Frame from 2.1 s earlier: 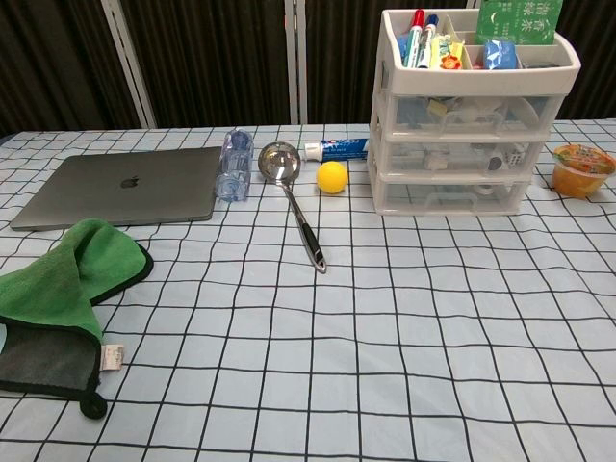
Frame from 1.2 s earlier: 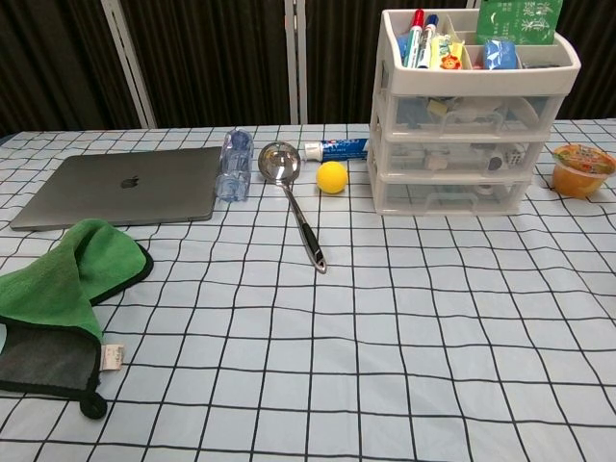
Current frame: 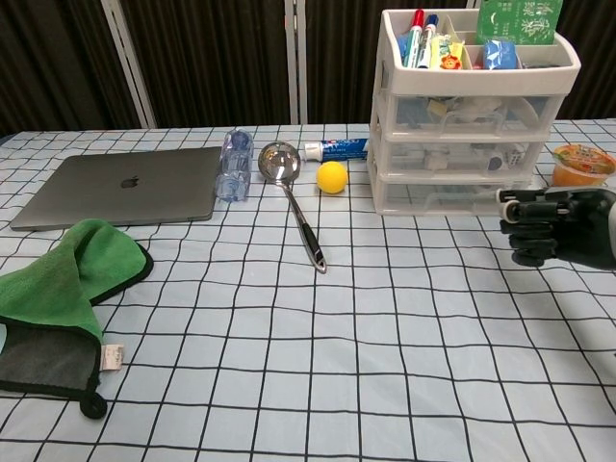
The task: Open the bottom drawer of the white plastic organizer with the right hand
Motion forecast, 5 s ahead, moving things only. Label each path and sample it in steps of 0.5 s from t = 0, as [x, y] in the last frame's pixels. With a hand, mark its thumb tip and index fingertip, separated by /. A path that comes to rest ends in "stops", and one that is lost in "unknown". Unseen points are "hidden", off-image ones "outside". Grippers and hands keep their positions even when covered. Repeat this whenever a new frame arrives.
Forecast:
clear plastic drawer: [444, 185] [444, 185] [444, 185] [444, 185] [444, 185] [444, 185] [441, 184] [437, 189] [433, 197] stops
right robot hand: [507, 214]/[498, 195] [466, 222]/[438, 214] [451, 216]/[429, 208] [446, 214]/[426, 210] [449, 207]/[428, 205] [451, 205]/[428, 204] [447, 203]/[421, 206] [442, 209]/[412, 213] [431, 231]/[396, 229] [432, 238]/[397, 228] [456, 214]/[428, 191]

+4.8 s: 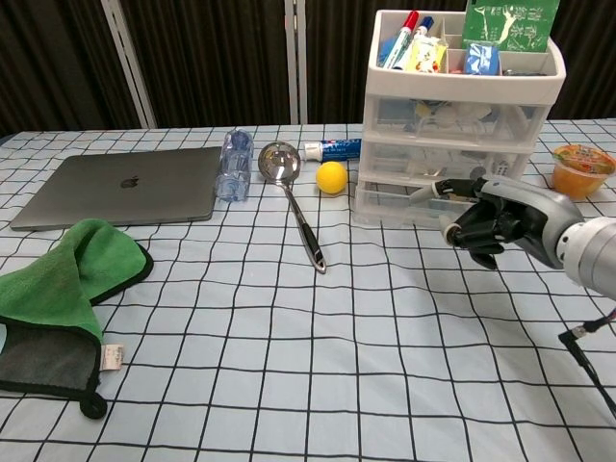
clear plastic drawer: [433, 197] [433, 197] [433, 197] [430, 214] [431, 227] [435, 244] [432, 248] [427, 246] stops
small gray-green block: [439, 199] [439, 199] [439, 199] [438, 214] [439, 229] [445, 247] [440, 251] [434, 250] [432, 253] stops
right robot hand: [443, 219]/[411, 199] [475, 206]/[454, 179] [480, 219]/[464, 198] [474, 222]/[465, 214] [481, 240]/[469, 237] [490, 258]/[476, 262] [486, 273]/[468, 271] [475, 285]/[454, 259] [470, 294]/[447, 258] [450, 273]/[426, 215] [443, 268]/[415, 222]

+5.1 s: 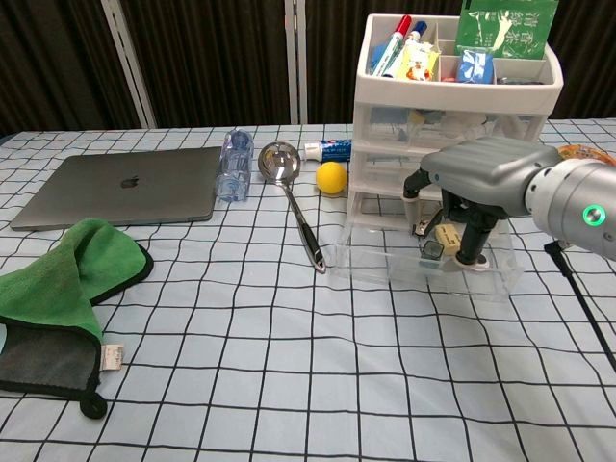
small gray-green block: [431, 254] [431, 254] [431, 254] [431, 254] [431, 254] [431, 255] [436, 255] [437, 234] [490, 175] [592, 193] hidden
right robot hand: [443, 268]/[414, 226] [439, 256]/[415, 221] [445, 257]/[422, 229] [446, 259]/[423, 234] [443, 260]/[421, 245] [442, 261]/[424, 249] [445, 263]/[426, 250] [444, 249]/[428, 227] [494, 190]/[482, 162] [594, 205]/[590, 174] outside

